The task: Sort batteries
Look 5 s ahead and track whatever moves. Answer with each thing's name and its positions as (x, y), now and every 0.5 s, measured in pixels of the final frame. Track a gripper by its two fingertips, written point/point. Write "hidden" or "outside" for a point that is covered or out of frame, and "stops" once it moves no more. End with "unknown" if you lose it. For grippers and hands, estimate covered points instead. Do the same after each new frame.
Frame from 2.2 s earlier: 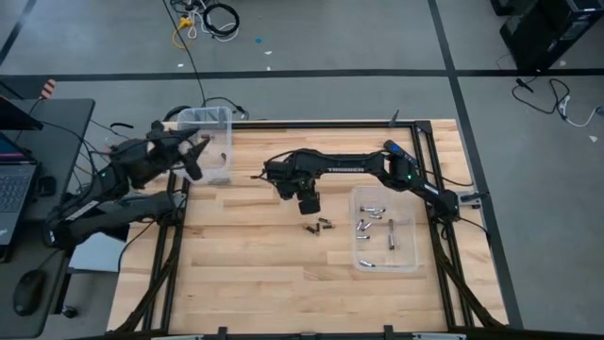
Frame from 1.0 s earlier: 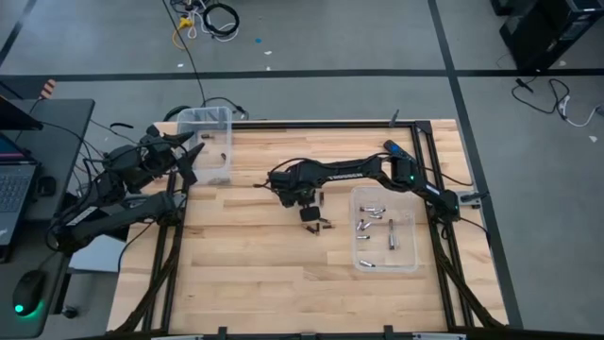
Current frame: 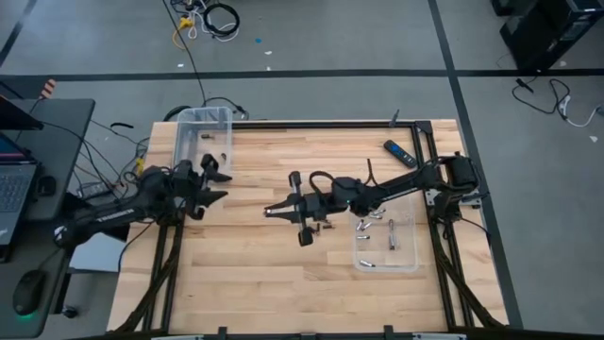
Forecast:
black and copper battery: (267, 212) (268, 203) (267, 198) (266, 196) (265, 196) (264, 191) (262, 185) (260, 178) hidden hidden hidden
robot's left gripper: (232, 179)/(228, 192) (237, 180)/(234, 194) (258, 184)/(256, 200) (273, 189)/(270, 206) (273, 189)/(269, 206) (273, 194)/(271, 201) (271, 200)/(271, 202) (261, 179)/(261, 181) (220, 155)/(222, 156) (215, 155)/(218, 156) (213, 153)/(218, 156)
robot's right gripper: (266, 212)/(265, 210) (267, 202)/(267, 200) (267, 195)/(267, 193) (266, 194)/(265, 192) (265, 195)/(265, 193) (265, 195)/(265, 192) (266, 202)/(265, 194) (285, 190)/(286, 181) (310, 195)/(312, 187) (312, 201)/(313, 192) (314, 204)/(315, 195)

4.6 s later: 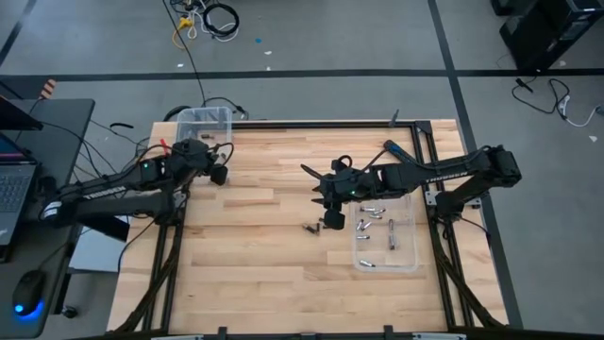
robot's left gripper: (215, 154)/(217, 155) (212, 153)/(219, 156) (224, 148)/(230, 153) (244, 162)/(247, 169) (280, 195)/(280, 204) (305, 214)/(304, 223) (309, 225)/(307, 233) (308, 223)/(306, 231) (308, 222)/(306, 230) (304, 228)/(304, 229) (301, 233)/(300, 235)
robot's right gripper: (312, 201)/(313, 192) (314, 203)/(315, 195) (314, 201)/(314, 193) (325, 213)/(326, 205) (339, 234)/(338, 225) (350, 255)/(349, 246) (355, 264)/(354, 254) (353, 268)/(350, 257) (348, 273)/(345, 261) (349, 272)/(345, 261) (347, 263)/(345, 254)

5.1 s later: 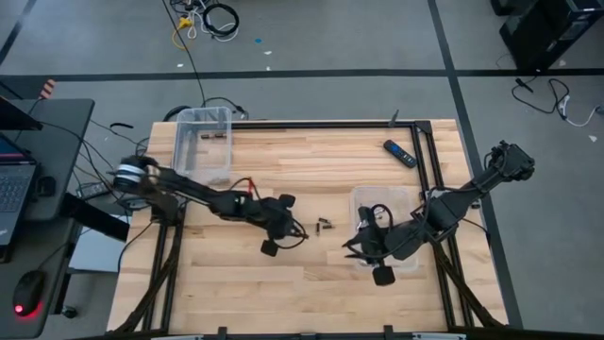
black and copper battery: hidden (267, 175) (205, 146) hidden hidden hidden hidden hidden hidden hidden hidden
black and copper battery: (317, 229) (317, 229) (317, 229) (317, 229) (317, 229) (317, 229) hidden hidden hidden hidden (259, 214)
robot's left gripper: (299, 233)/(299, 234) (262, 176)/(263, 178) (201, 152)/(202, 152) (191, 151)/(198, 153) (213, 139)/(221, 144) (231, 154)/(237, 161) (235, 167)/(240, 175) (224, 159)/(230, 166) (224, 159)/(229, 166) (231, 168)/(236, 176) (249, 207)/(249, 217)
robot's right gripper: (346, 258)/(344, 249) (338, 235)/(337, 228) (330, 208)/(331, 202) (327, 203)/(328, 197) (314, 191)/(315, 185) (293, 198)/(294, 192) (320, 226)/(317, 221) (321, 232)/(316, 227) (316, 231)/(314, 228) (301, 228)/(301, 228) (265, 231)/(265, 231)

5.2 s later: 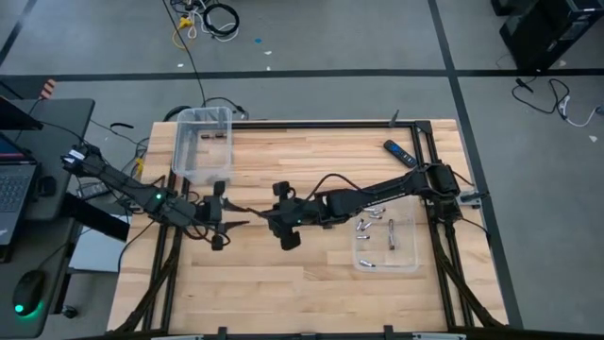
black and copper battery: (259, 214) (255, 212) (255, 212) (255, 203) (255, 195) hidden hidden hidden hidden hidden hidden
robot's left gripper: (249, 211)/(249, 221) (254, 209)/(255, 218) (257, 209)/(258, 218) (257, 210)/(257, 211) (247, 190)/(247, 190) (195, 159)/(195, 159) (190, 161)/(191, 162) (188, 160)/(193, 163) (206, 161)/(211, 165) (229, 164)/(233, 170) (226, 159)/(230, 164)
robot's right gripper: (263, 216)/(263, 216) (259, 211)/(259, 211) (258, 211)/(258, 211) (259, 212)/(259, 210) (281, 207)/(282, 196) (298, 212)/(299, 202) (296, 214)/(297, 204) (296, 214)/(297, 204) (307, 223)/(307, 213) (320, 216)/(320, 207) (303, 218)/(303, 210)

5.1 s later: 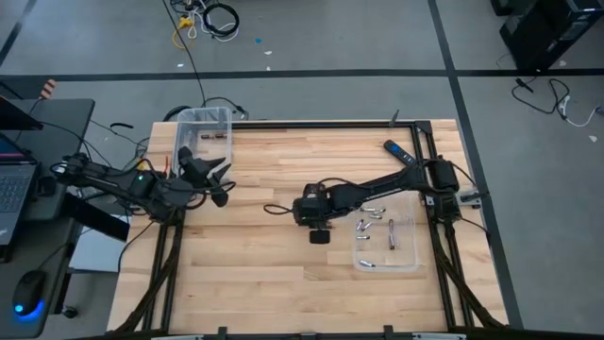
black and copper battery: hidden hidden hidden hidden hidden (282, 225) (283, 224) (283, 222) (282, 220) (280, 217) (271, 206)
robot's left gripper: (226, 159)/(230, 164) (226, 159)/(230, 164) (225, 159)/(230, 164) (225, 159)/(229, 164) (225, 160)/(230, 165) (239, 175)/(242, 181) (257, 212)/(256, 220) (282, 212)/(282, 220) (283, 216)/(283, 224) (283, 216)/(283, 220) (281, 213)/(281, 213)
robot's right gripper: (308, 221)/(307, 212) (325, 221)/(324, 212) (319, 224)/(319, 213) (322, 227)/(322, 217) (319, 221)/(319, 220) (293, 218)/(293, 218) (285, 224)/(285, 224) (284, 221)/(283, 220) (282, 218)/(282, 218) (281, 216)/(281, 216) (283, 217)/(282, 209)

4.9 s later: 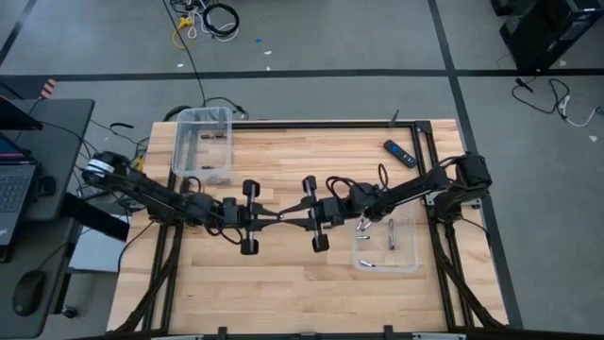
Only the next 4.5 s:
black and copper battery: (278, 217) (239, 165) (203, 146) (201, 146) hidden hidden hidden hidden hidden hidden
robot's left gripper: (282, 215)/(282, 216) (236, 162)/(236, 162) (204, 152)/(204, 152) (199, 151)/(204, 152) (211, 147)/(217, 150) (236, 151)/(240, 157) (239, 155)/(243, 161) (239, 156)/(243, 162) (239, 156)/(243, 162) (249, 177)/(249, 184)
robot's right gripper: (282, 219)/(281, 213) (293, 201)/(295, 192) (294, 203)/(295, 194) (294, 203)/(295, 194) (298, 209)/(299, 201) (306, 223)/(305, 215) (326, 236)/(325, 229) (327, 232)/(327, 224) (327, 232)/(327, 231) (315, 225)/(315, 224)

